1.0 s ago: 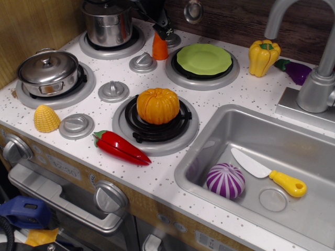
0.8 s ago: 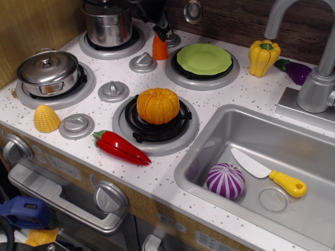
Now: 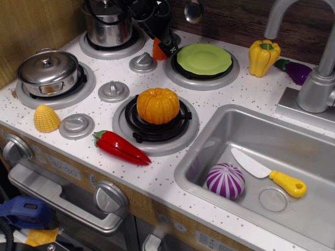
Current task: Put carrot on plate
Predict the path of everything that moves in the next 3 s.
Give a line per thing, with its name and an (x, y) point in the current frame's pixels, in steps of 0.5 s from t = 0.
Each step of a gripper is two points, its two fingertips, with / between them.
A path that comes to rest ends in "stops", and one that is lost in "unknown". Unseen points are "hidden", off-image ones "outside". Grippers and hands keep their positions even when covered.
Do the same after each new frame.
orange toy carrot: (160, 47) (160, 47) (155, 45) (175, 38) (188, 47) (200, 47) (205, 50)
black robot gripper: (170, 55)/(152, 39) (163, 54)/(154, 44) (157, 51)/(149, 43) (178, 45)/(167, 36) (192, 53)/(179, 43) (203, 53)/(189, 43) (209, 56)/(193, 44)

